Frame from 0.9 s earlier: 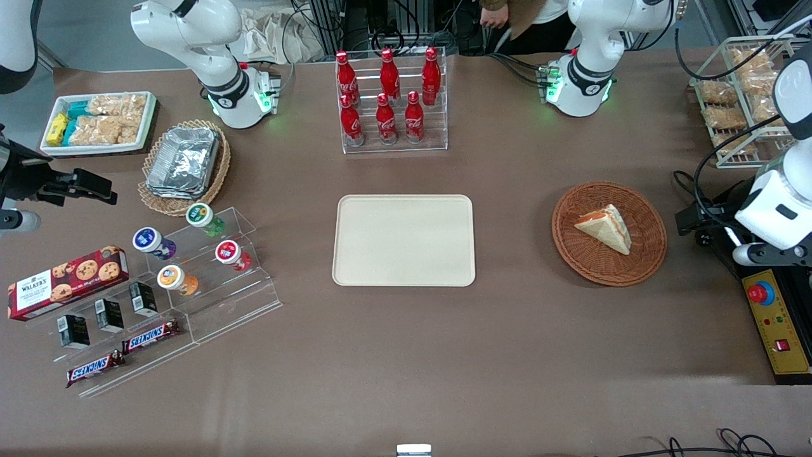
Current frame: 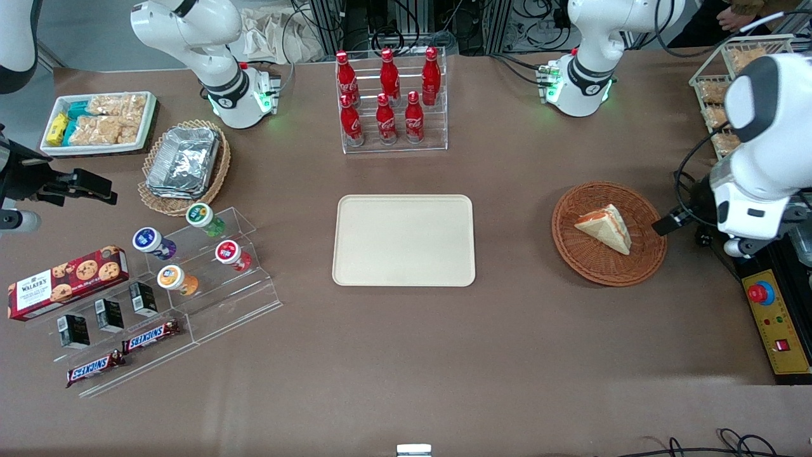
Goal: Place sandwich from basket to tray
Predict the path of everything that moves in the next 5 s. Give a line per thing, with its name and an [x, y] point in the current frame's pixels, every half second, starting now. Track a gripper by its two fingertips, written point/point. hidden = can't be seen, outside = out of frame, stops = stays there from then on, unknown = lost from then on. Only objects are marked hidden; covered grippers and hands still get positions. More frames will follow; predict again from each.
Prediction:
triangular wrapped sandwich: [606, 227] [606, 227] [606, 227] [610, 228] [614, 228] [636, 218] [675, 200] [613, 202] [534, 220] [495, 235] [473, 246]
gripper: [657, 230]/[693, 208] [622, 234]/[639, 205] [604, 231]/[619, 205] [600, 232]/[611, 212] [605, 231]/[610, 221] [624, 218]/[630, 212] [670, 190]/[681, 186] [615, 177]/[628, 177] [521, 188]/[533, 187] [474, 219]/[484, 218] [456, 229]/[465, 229]

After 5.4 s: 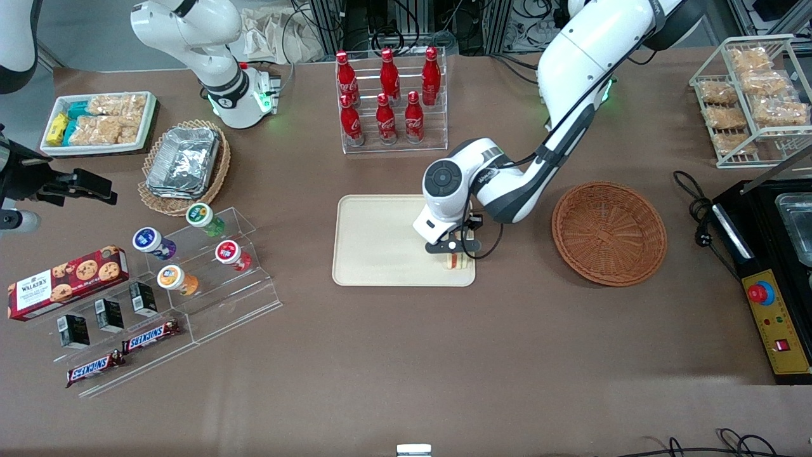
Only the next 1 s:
gripper: [453, 232]/[461, 232] [440, 234]/[470, 232] [463, 236]/[501, 227]

